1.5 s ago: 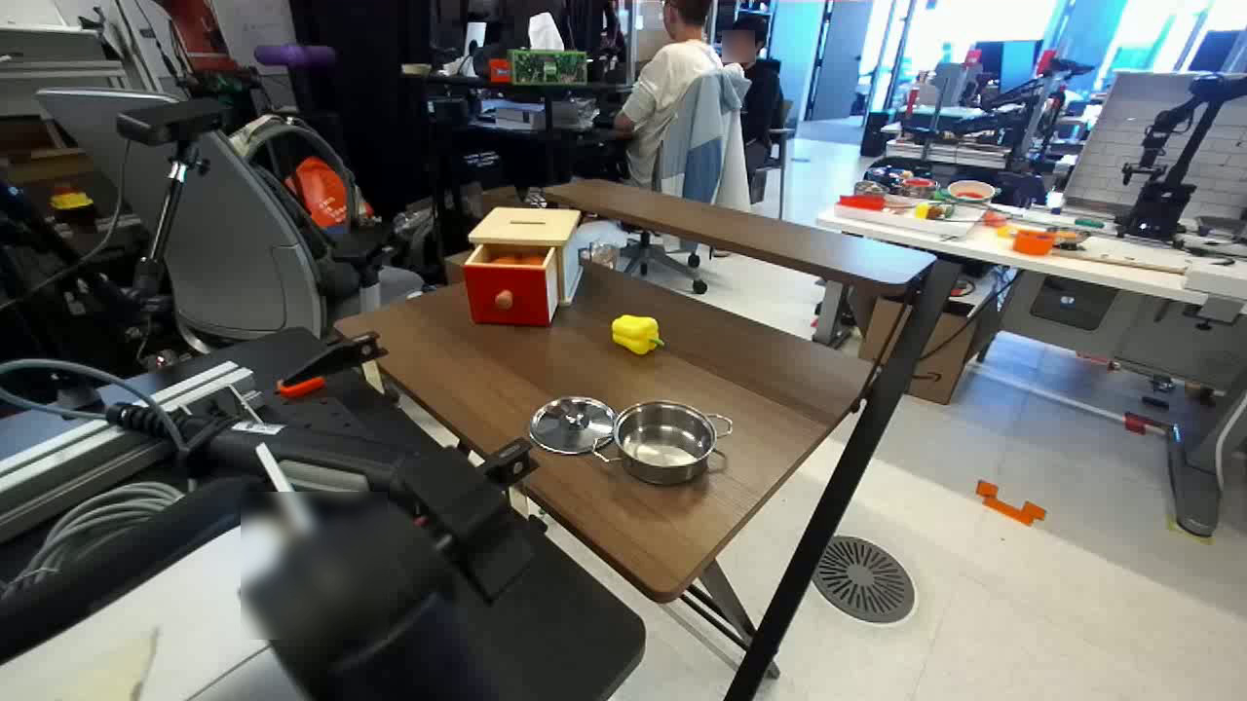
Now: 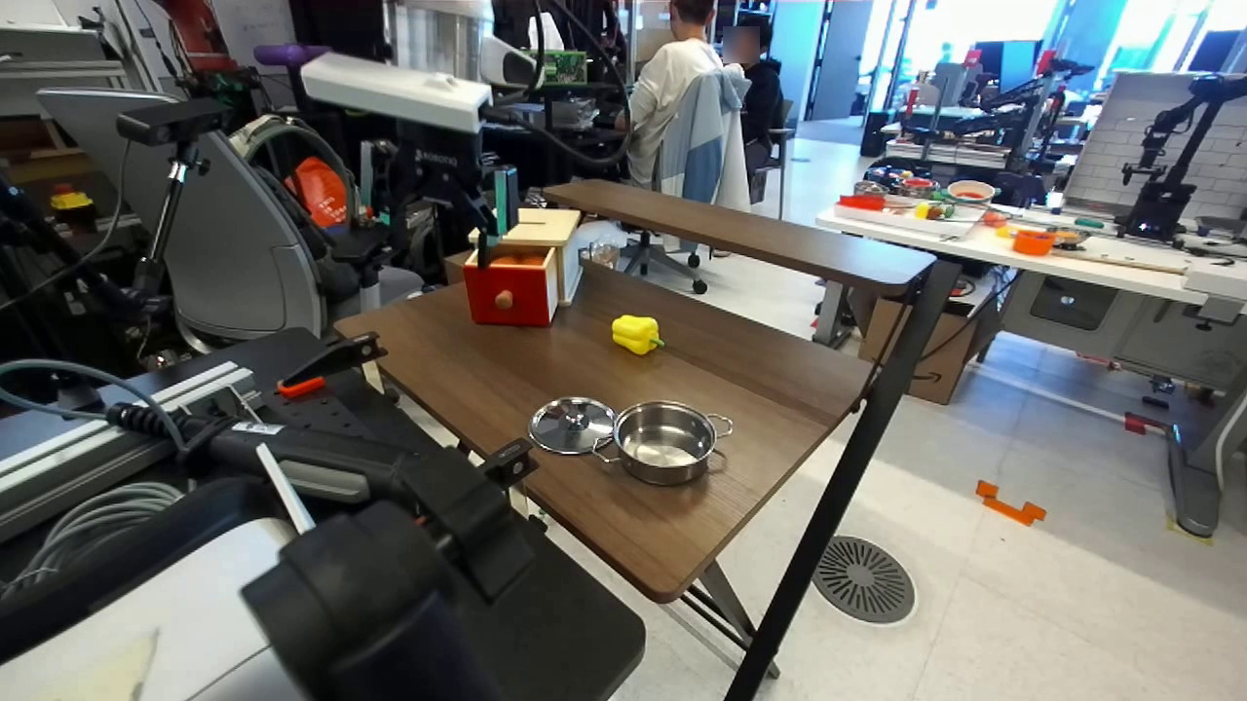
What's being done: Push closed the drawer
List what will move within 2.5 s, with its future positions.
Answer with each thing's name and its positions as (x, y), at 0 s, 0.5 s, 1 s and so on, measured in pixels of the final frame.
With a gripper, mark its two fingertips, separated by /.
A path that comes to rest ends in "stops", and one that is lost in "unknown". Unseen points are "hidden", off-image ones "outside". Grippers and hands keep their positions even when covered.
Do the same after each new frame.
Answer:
gripper: (482, 265)/(404, 248) (508, 312)/(436, 309) (529, 312)/(464, 313) (527, 296)/(468, 296) (538, 285)/(481, 283) (542, 274)/(488, 272)

